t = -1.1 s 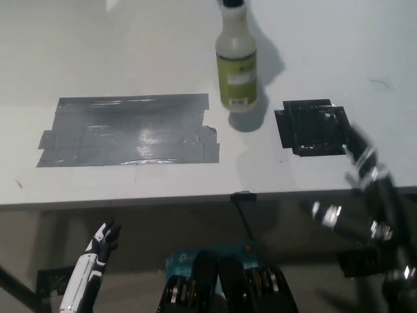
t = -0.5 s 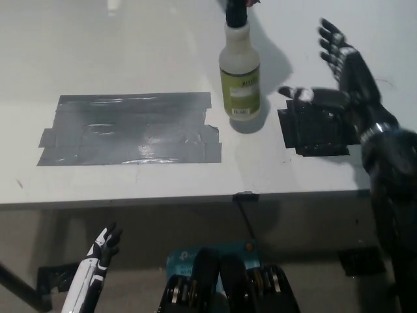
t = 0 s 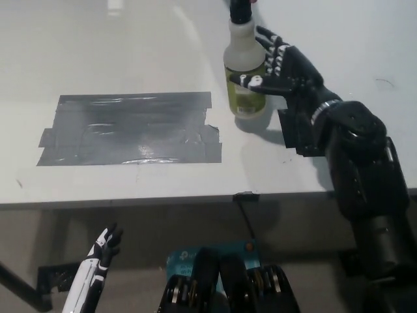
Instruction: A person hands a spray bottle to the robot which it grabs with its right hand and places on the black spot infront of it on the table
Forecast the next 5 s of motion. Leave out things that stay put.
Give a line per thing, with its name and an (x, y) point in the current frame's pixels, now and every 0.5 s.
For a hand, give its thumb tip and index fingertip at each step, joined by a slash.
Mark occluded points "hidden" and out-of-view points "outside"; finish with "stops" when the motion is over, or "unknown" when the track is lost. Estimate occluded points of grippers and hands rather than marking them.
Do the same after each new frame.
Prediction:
spray bottle with green label: (245, 63) (234, 62) (232, 57) (244, 52) (334, 36) (361, 57) (343, 71) (334, 80) (322, 85) (326, 85) (326, 85)
left robot hand: (119, 250)/(116, 224) (118, 247)/(115, 222) (118, 245)/(114, 219) (119, 243)/(115, 218) (116, 241)/(111, 216) stops
right robot hand: (230, 78)/(257, 27) (210, 85)/(240, 40) (207, 76)/(233, 42) (220, 62)/(242, 44) (306, 41)/(334, 31) (334, 62)/(362, 55) (317, 76)/(346, 69) (308, 86)/(339, 76) (300, 109)/(336, 65) (298, 135)/(339, 86) (309, 189)/(346, 123)

